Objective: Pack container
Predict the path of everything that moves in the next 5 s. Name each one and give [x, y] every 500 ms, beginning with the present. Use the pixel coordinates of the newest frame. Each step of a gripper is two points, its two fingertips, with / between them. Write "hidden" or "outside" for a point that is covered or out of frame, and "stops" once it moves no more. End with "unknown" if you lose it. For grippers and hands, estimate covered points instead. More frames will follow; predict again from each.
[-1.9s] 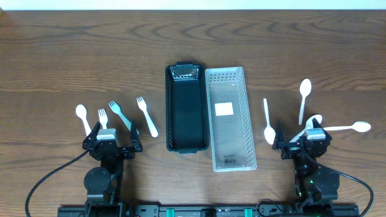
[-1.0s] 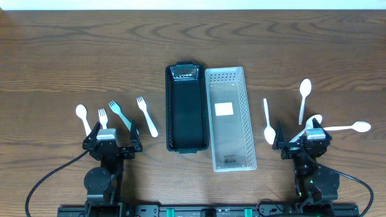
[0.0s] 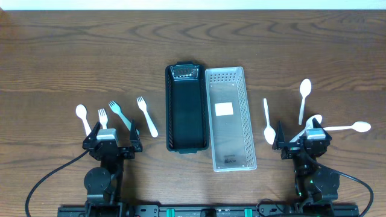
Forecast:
white plastic spoon: [303, 100] [303, 100] [303, 100] [303, 100] [303, 100] [303, 100] [303, 100] [304, 100] [307, 101] [308, 101] [282, 81]
robot's left gripper: [100, 123]/[132, 121] [100, 123]/[132, 121] [100, 123]/[132, 121] [96, 121]/[128, 117] [98, 111]/[131, 105] [104, 111]/[136, 105] stops
robot's right gripper: [278, 122]/[312, 120] [278, 122]/[313, 119] [279, 122]/[313, 119] [289, 117]/[323, 120] [304, 100]/[338, 108] [306, 93]/[336, 103] [298, 100]/[325, 107] [299, 101]/[319, 107] [306, 103]/[310, 104] [307, 103]/[308, 103] [298, 73]/[298, 73]

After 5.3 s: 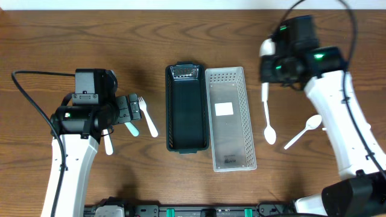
white plastic spoon: [266, 69] [237, 99] [219, 117] stops
white plastic spoon: [268, 123] [268, 123] [268, 123] [268, 123] [268, 123] [268, 123] [268, 123] [271, 123] [266, 103] [246, 83] [230, 105]
robot's right gripper: [261, 73]/[262, 73] [223, 111]/[223, 111] [227, 107]/[243, 106] [297, 85]/[324, 88] [271, 116]/[296, 118] [259, 122]/[282, 121] [262, 120]/[277, 119] [269, 119]/[270, 119] [271, 99]/[272, 99] [233, 82]/[233, 82] [223, 100]/[232, 98]

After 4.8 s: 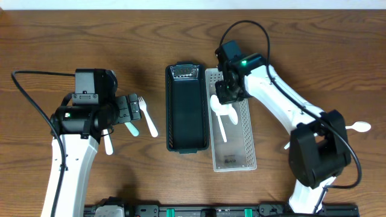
white plastic spoon: [230, 102] [230, 110] stops
white plastic spoon: [305, 131] [305, 131] [305, 131] [305, 131] [305, 131] [305, 133] [301, 124] [264, 86] [226, 103] stops
robot's right gripper: [225, 99]/[230, 99] [236, 78]/[252, 77] [318, 86]/[339, 103] [303, 121]/[322, 137] [301, 130]/[315, 142] [306, 135]/[308, 136] [301, 126]/[302, 126] [247, 77]/[247, 77] [222, 100]/[230, 99] [267, 53]/[283, 57] [350, 89]/[366, 109]

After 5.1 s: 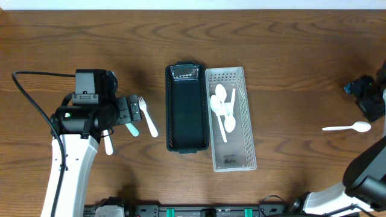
white plastic spoon: [349, 127] [349, 127] [349, 127] [347, 126] [347, 123] [307, 118] [264, 112] [226, 107] stops
robot's left gripper: [105, 112]/[136, 107] [105, 112]/[136, 107] [105, 112]/[136, 107] [105, 112]/[136, 107] [105, 112]/[136, 107] [105, 112]/[136, 107] [105, 112]/[136, 107] [105, 112]/[136, 107] [103, 103]/[134, 93] [117, 105]/[142, 92] [125, 112]/[149, 101]
robot's right gripper: [352, 95]/[367, 115] [345, 109]/[359, 129] [338, 117]/[350, 134] [342, 124]/[345, 128] [343, 126]/[343, 126] [325, 106]/[325, 106] [249, 84]/[249, 84] [226, 103]/[234, 103] [247, 68]/[269, 69] [276, 75]/[300, 78] [276, 76]/[300, 80]

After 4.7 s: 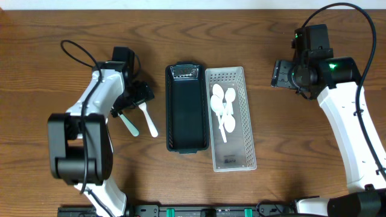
white plastic fork: [147, 117] [147, 117] [146, 117] [145, 119] [148, 120] [173, 118] [191, 119] [197, 122] stops
robot's left gripper: [122, 111]/[146, 99] [126, 112]/[149, 100] [131, 111]/[146, 104] [136, 109]/[141, 106] [134, 98]/[140, 95] [181, 86]/[187, 86] [178, 102]/[195, 102] [122, 75]/[154, 67] [97, 101]/[123, 86] [110, 110]/[133, 97] [113, 115]/[136, 102]

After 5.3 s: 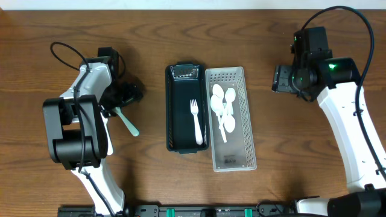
light teal plastic fork: [124, 118] [124, 118] [125, 118] [145, 114] [177, 107] [188, 121] [181, 123] stops
robot's left gripper: [114, 114]/[136, 101] [114, 112]/[125, 104] [116, 110]/[121, 107] [117, 113]/[122, 110] [172, 86]/[178, 85] [181, 100]/[194, 100] [136, 83]/[167, 76] [82, 103]/[107, 86] [92, 126]/[116, 111] [98, 138]/[121, 124] [106, 135]/[116, 130]

